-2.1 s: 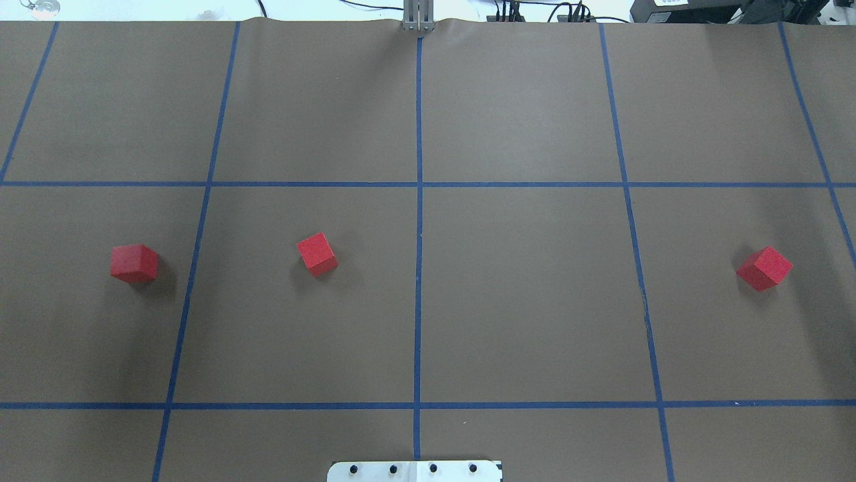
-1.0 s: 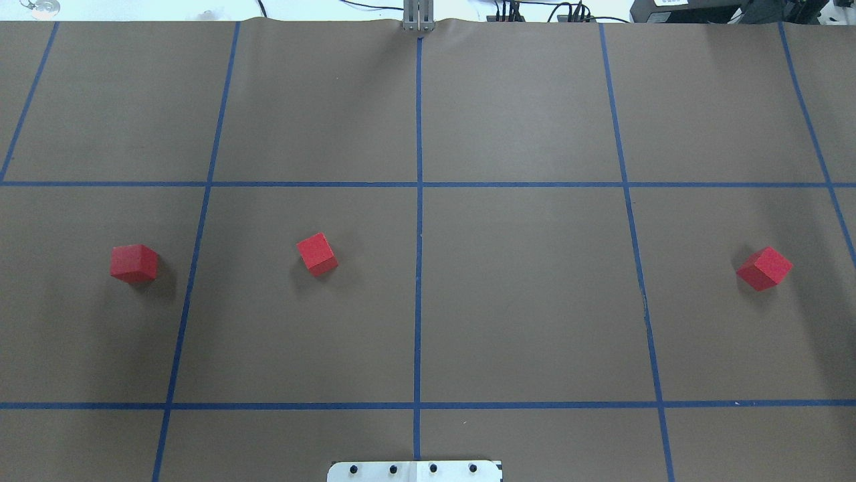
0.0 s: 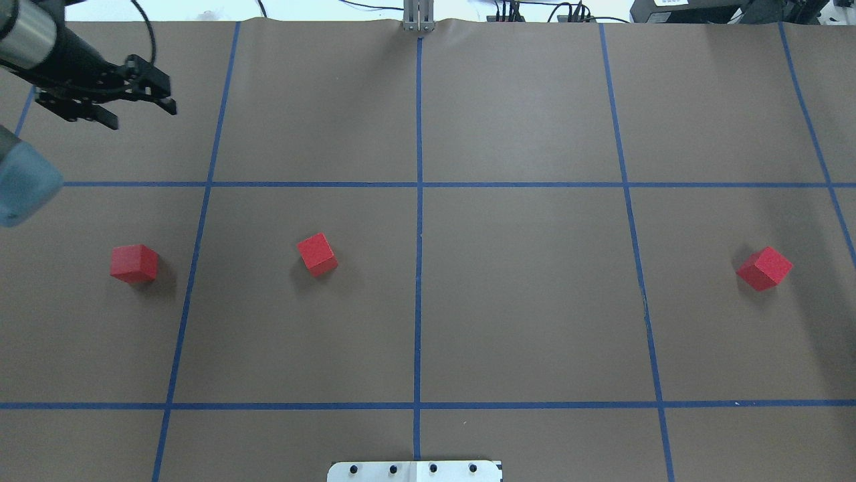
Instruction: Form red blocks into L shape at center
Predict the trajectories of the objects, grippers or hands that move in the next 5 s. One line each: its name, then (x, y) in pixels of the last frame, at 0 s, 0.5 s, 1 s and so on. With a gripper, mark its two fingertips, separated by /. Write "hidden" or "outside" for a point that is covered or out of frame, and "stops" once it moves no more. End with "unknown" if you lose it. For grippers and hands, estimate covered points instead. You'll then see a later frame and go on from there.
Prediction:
red block: (317, 254) (317, 254) (317, 254) (317, 254) (317, 254) (317, 254) (317, 254) (333, 239) (354, 219) (395, 197) (410, 188)
robot's left gripper: (115, 124)/(169, 112) (245, 206)/(296, 189) (286, 244)/(336, 226) (291, 251)/(340, 234) (291, 252)/(339, 236) (291, 258)/(339, 242) (298, 259)/(335, 247) (314, 243)/(342, 234) (333, 218)/(363, 215) (387, 194)/(416, 194) (398, 186)/(425, 188)

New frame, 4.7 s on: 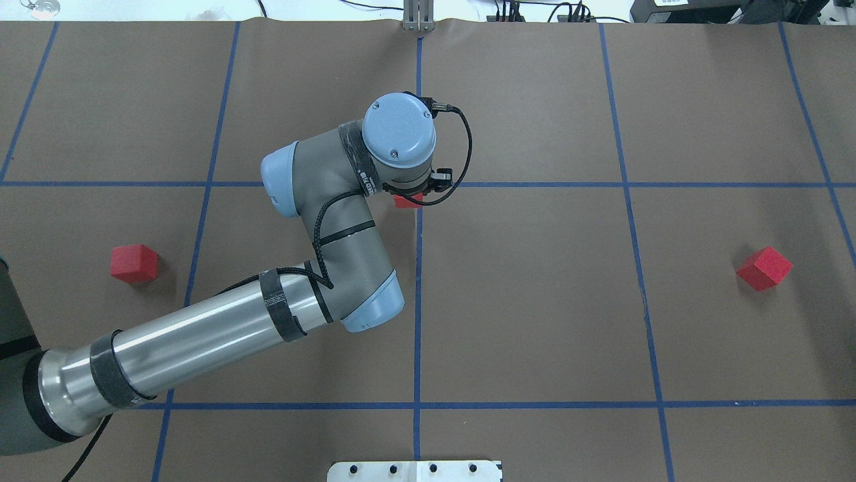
red block: (408, 190) (412, 189) (419, 197) (420, 213) (420, 228) (419, 232) stops
robot's left gripper: (394, 188)/(422, 189) (398, 187)/(426, 188) (406, 195)/(433, 197) (406, 212)/(434, 213) (407, 224)/(435, 226) (404, 232)/(432, 233) (396, 231)/(443, 234) (376, 196)/(429, 196) (280, 132)/(337, 136) (162, 81)/(223, 94) (132, 64)/(194, 79)
robot's right gripper: outside outside outside outside outside outside outside outside outside (792, 242)/(821, 217) (761, 261)/(788, 232)

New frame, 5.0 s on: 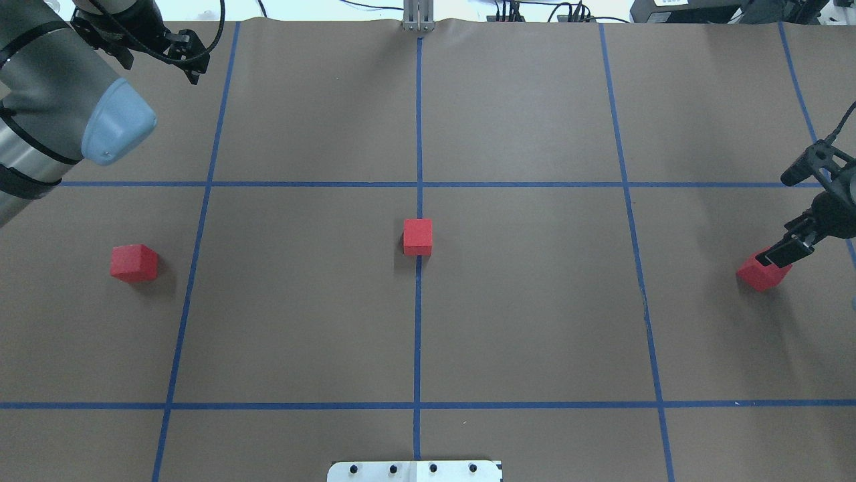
red block: (764, 268) (764, 268) (764, 268) (764, 268) (745, 262) (683, 243) (622, 224) (545, 217) (482, 239) (457, 251) (425, 260)
robot's left gripper: (133, 65)/(194, 79) (131, 65)/(193, 79) (131, 65)/(192, 80) (132, 68)/(193, 82) (132, 71)/(193, 85) (132, 72)/(192, 86) (116, 77)/(176, 93) (74, 106)/(130, 121) (48, 146)/(103, 151) (53, 151)/(109, 152) (55, 150)/(111, 151)
robot's right gripper: (761, 261)/(788, 231) (757, 273)/(784, 243) (756, 284)/(781, 255) (758, 286)/(782, 260) (759, 284)/(774, 268) (752, 257)/(770, 241) (672, 203)/(697, 188) (526, 226)/(558, 221) (463, 248)/(495, 245) (408, 268)/(440, 265) (385, 276)/(415, 275)

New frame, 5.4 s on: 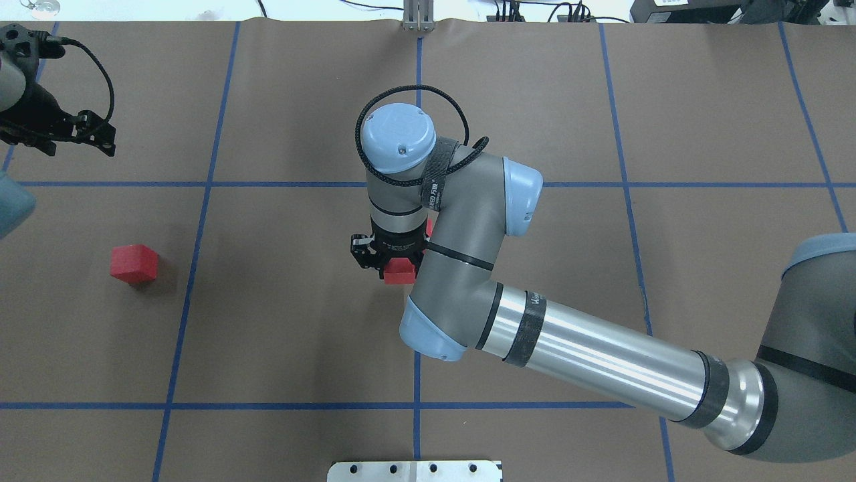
red block: (400, 266) (408, 268) (411, 266) (415, 267) (419, 268) (419, 266) stops
robot's right gripper: (386, 273)/(416, 274) (396, 274)/(425, 276) (397, 273)/(427, 275) (401, 274)/(431, 276) (406, 275)/(435, 277) (407, 273)/(435, 275) stops

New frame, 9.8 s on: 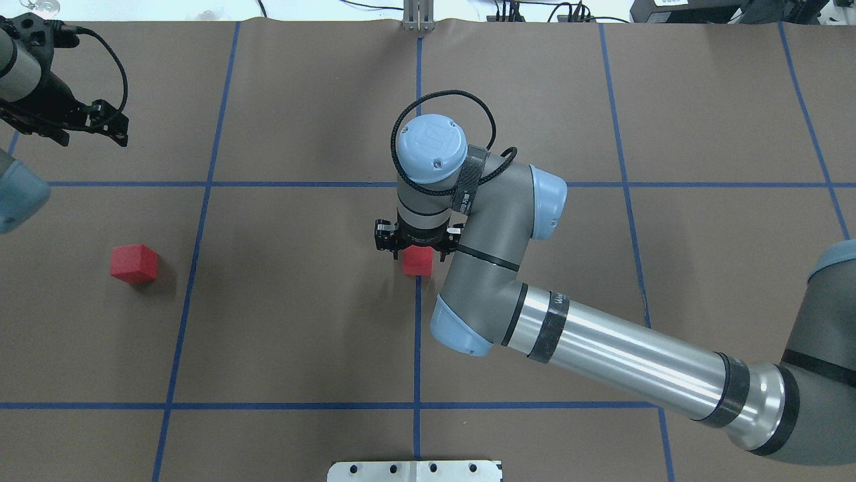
robot's left gripper: (69, 140)/(124, 142) (79, 144)/(134, 141) (99, 191)/(154, 184) (105, 237)/(159, 232) (107, 250)/(160, 249) (102, 252)/(155, 254) (103, 254)/(156, 256) (102, 257)/(154, 258) (105, 259)/(153, 259) (118, 260)/(149, 259) (127, 252)/(158, 251)
robot's right gripper: (398, 255)/(440, 256) (411, 227)/(463, 232) (467, 192)/(521, 196) (490, 181)/(545, 184) (493, 182)/(547, 185) stops

